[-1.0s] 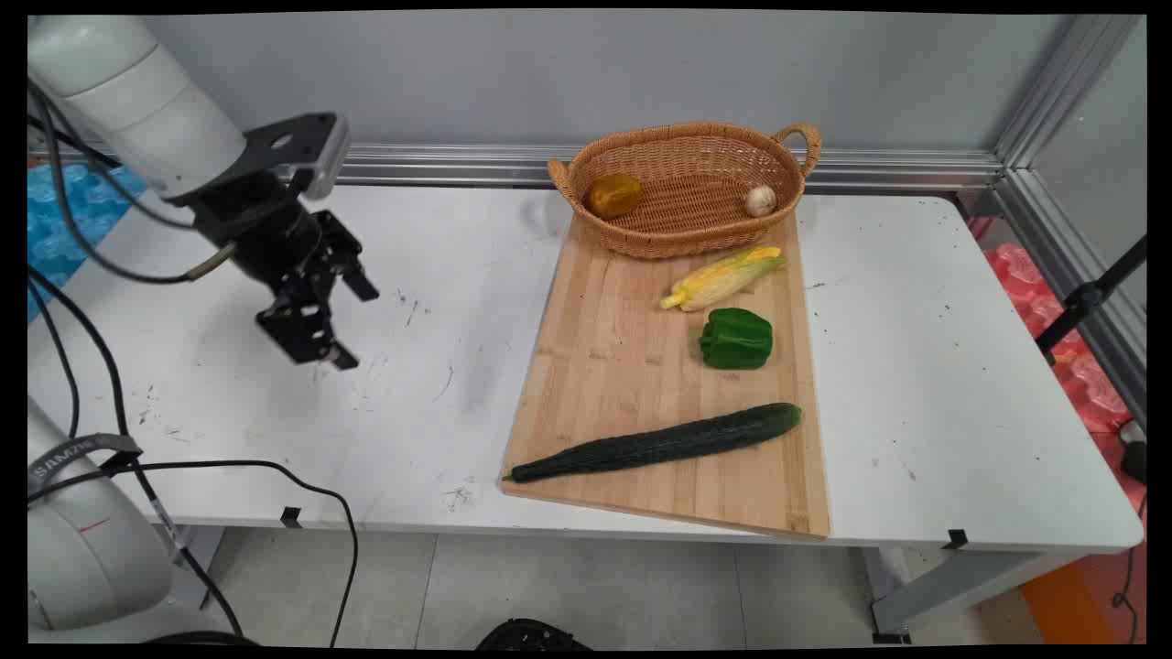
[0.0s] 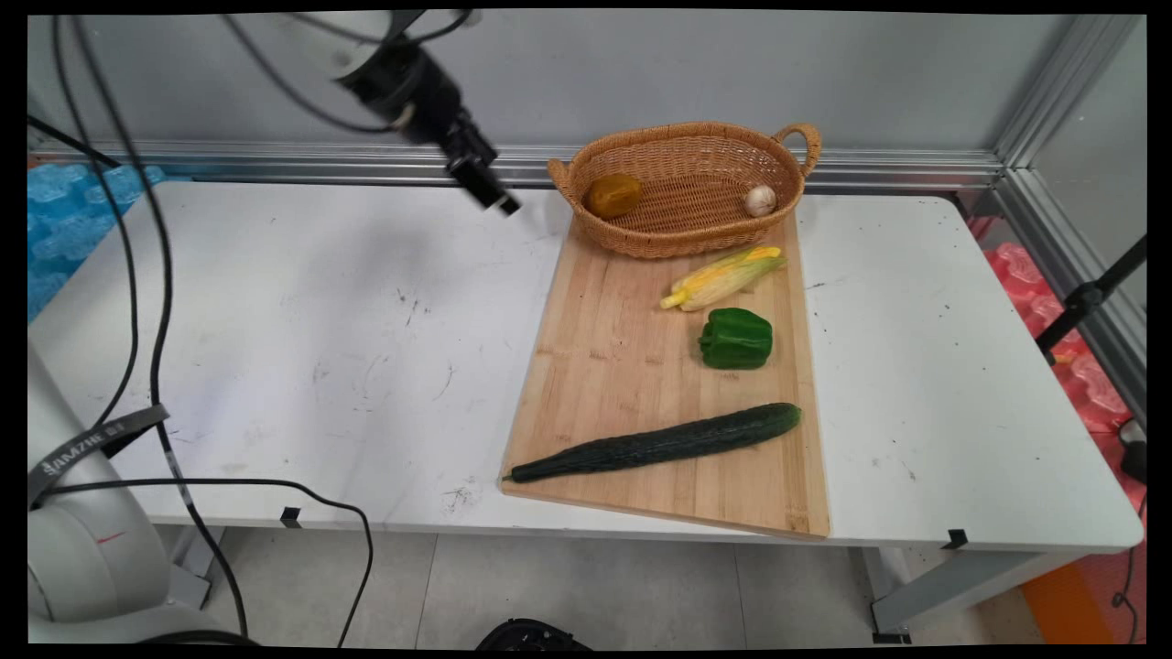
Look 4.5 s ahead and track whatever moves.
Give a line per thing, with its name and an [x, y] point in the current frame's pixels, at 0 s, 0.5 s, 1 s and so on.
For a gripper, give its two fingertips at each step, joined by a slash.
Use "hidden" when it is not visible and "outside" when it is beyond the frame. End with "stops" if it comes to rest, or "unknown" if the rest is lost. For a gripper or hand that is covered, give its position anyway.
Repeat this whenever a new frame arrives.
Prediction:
brown potato: [613, 196] [613, 196] [613, 196] [613, 196] [614, 196] [617, 198] [628, 176] [628, 165] [607, 220] [592, 260]
black robot gripper: [511, 209]/[491, 201] [570, 169]/[558, 166] [609, 165]/[599, 159] [627, 186]/[616, 175] [634, 205]/[622, 189] [634, 205]/[621, 189] [641, 185]/[630, 170] [644, 180]/[633, 165] [619, 239]/[613, 215] [601, 282]/[599, 251]

